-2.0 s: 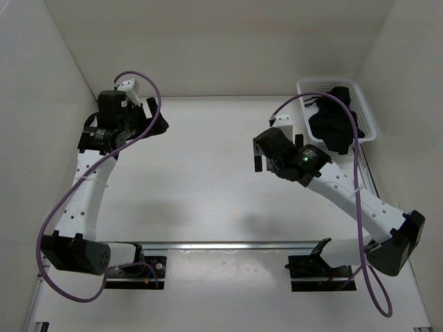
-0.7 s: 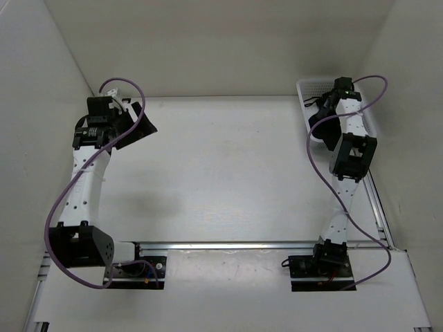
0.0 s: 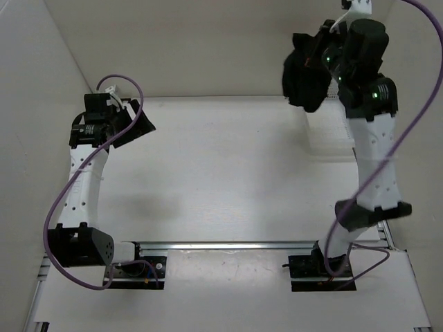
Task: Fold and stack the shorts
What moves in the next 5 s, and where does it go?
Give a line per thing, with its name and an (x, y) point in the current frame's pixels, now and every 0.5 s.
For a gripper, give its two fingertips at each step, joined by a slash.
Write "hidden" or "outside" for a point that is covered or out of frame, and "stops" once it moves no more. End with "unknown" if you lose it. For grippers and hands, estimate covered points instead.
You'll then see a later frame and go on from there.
black shorts: (307, 73) (205, 216) (202, 211) (202, 202) (205, 168) (213, 137) (232, 167) (232, 167) (230, 162) (228, 145) (244, 146)
robot's left gripper: (134, 137)/(154, 127) (124, 131)/(145, 120) (156, 201)/(175, 189) (174, 198)/(174, 198) (171, 122)/(171, 122) (158, 165)/(178, 155) (179, 145)/(181, 144) (200, 165)/(204, 164) (199, 158)/(199, 158) (163, 80)/(163, 80) (213, 138)/(218, 137)
robot's right gripper: (306, 44)/(306, 44) (246, 163)/(267, 159) (234, 190)/(255, 186) (221, 222)/(221, 222) (234, 128)/(234, 128) (264, 170)/(283, 166) (281, 173)/(281, 173) (278, 189)/(293, 201) (277, 192)/(277, 192) (283, 93)/(283, 93) (290, 170)/(290, 170)

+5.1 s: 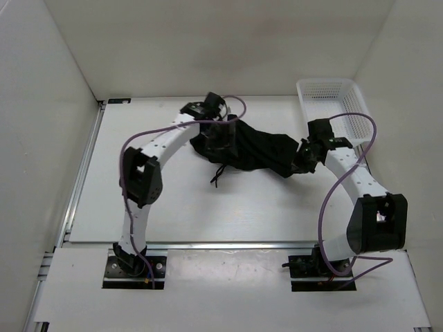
black shorts: (248, 147) (250, 148) (252, 148) (227, 124) (213, 139) (218, 169) (218, 169) (216, 162) (215, 144) (218, 151) (219, 176)
robot's left gripper: (222, 156)/(237, 154) (234, 156)/(246, 154) (246, 159)/(246, 159) (192, 79)/(192, 79) (165, 159)/(183, 151) (174, 189)/(179, 186) (180, 210)/(190, 203) (185, 206)/(185, 206) (161, 102)/(161, 102) (165, 195)/(180, 187) (167, 218)/(183, 206)
robot's right gripper: (292, 169)/(292, 169) (298, 167)/(298, 167) (297, 167)/(297, 167) (294, 105)/(294, 105) (278, 166)/(294, 173) (289, 181)/(290, 181) (274, 182)/(288, 191) (277, 185)/(277, 185) (278, 106)/(278, 106) (280, 189)/(290, 195) (284, 188)/(298, 197)

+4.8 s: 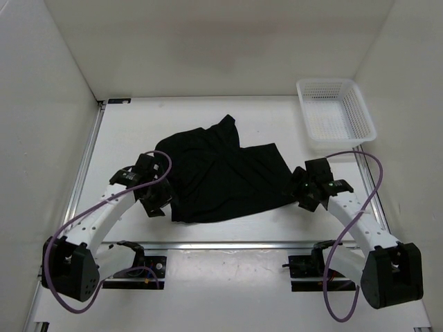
black shorts: (219, 176) (219, 176) (218, 175) (215, 157) (209, 123) (215, 183) (215, 183) (215, 183) (218, 181) (223, 178) (224, 169)
robot's left gripper: (165, 214)/(179, 204) (169, 232)/(186, 216) (179, 222)/(180, 221) (172, 162)/(174, 161) (157, 110)/(158, 109) (149, 211)/(168, 196) (138, 164)/(153, 152) (144, 168)/(157, 157) (154, 162)/(154, 161) (152, 148)/(153, 147) (156, 134)/(161, 131)
robot's right gripper: (282, 192)/(299, 203) (284, 189)/(298, 199) (276, 195)/(286, 203) (282, 166)/(282, 166) (294, 122)/(294, 122) (286, 199)/(304, 211) (271, 132)/(284, 137) (234, 120)/(247, 123) (240, 129)/(240, 129) (274, 118)/(274, 118) (280, 105)/(289, 108)

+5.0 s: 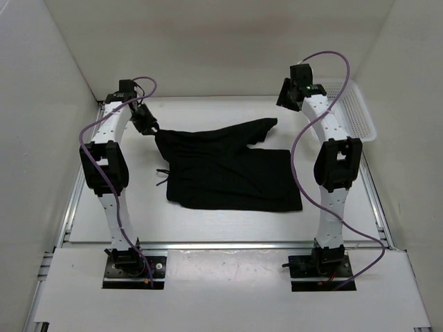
black shorts: (224, 169) (224, 170) (224, 170) (224, 170) (224, 170) (224, 170) (223, 171) (223, 170) (222, 165) (223, 152) (225, 169)
robot's left gripper: (156, 134)/(161, 131) (150, 134)/(164, 125) (161, 213)/(180, 200) (172, 206)/(180, 200) (165, 203)/(180, 191) (164, 201)/(174, 194) (164, 198)/(168, 195) (165, 195)/(167, 194) (166, 182)/(167, 181) (149, 131)/(151, 130) (136, 131)/(138, 131)
robot's right gripper: (280, 105)/(289, 108) (273, 139)/(285, 143) (278, 197)/(293, 210) (279, 198)/(289, 209) (283, 198)/(293, 210) (284, 203)/(295, 214) (283, 205)/(296, 219) (278, 207)/(287, 221) (290, 197)/(290, 197) (316, 152)/(316, 152) (356, 141)/(356, 141)

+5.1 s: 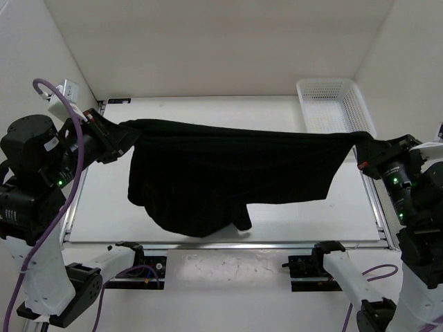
black shorts: (226, 173) (230, 165) (216, 169) (216, 169) (216, 169) (215, 167) (215, 167) (215, 167) (215, 167) (219, 164) (226, 159)
robot's left gripper: (138, 129)/(139, 129) (163, 122)/(164, 121) (148, 135)/(164, 124) (149, 156)/(168, 147) (170, 159)/(170, 159) (163, 159)/(164, 159) stops
robot's right gripper: (359, 136)/(359, 136) (324, 101)/(324, 101) (280, 108)/(300, 115) (268, 171)/(287, 178) (258, 211)/(276, 218) (270, 194)/(270, 194) (267, 170)/(278, 173) (236, 229)/(248, 222) (258, 207)/(274, 208) (272, 194)/(272, 194) (277, 161)/(289, 164)

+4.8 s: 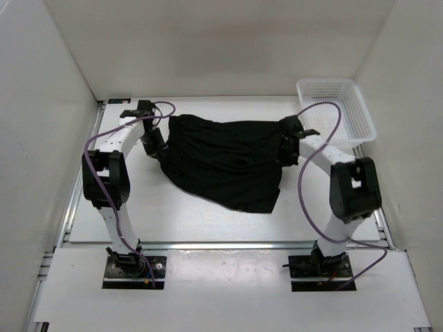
robot's left gripper: (165, 160)/(165, 159) (165, 156)/(166, 156) (165, 155)/(166, 155) (166, 155)/(166, 154) (166, 164)/(166, 164) (156, 165)/(175, 156) (149, 175)/(165, 166) (162, 171)/(170, 167) (166, 171)/(166, 171) (164, 174)/(164, 174) (165, 177)/(165, 176)
robot's right gripper: (282, 165)/(282, 165) (279, 172)/(294, 177) (258, 208)/(271, 216) (263, 204)/(263, 204) (284, 204)/(284, 204) (287, 212)/(297, 219) (285, 212)/(287, 213) (274, 210)/(283, 213) (266, 213)/(274, 215) (257, 210)/(266, 214) (264, 213)/(264, 213)

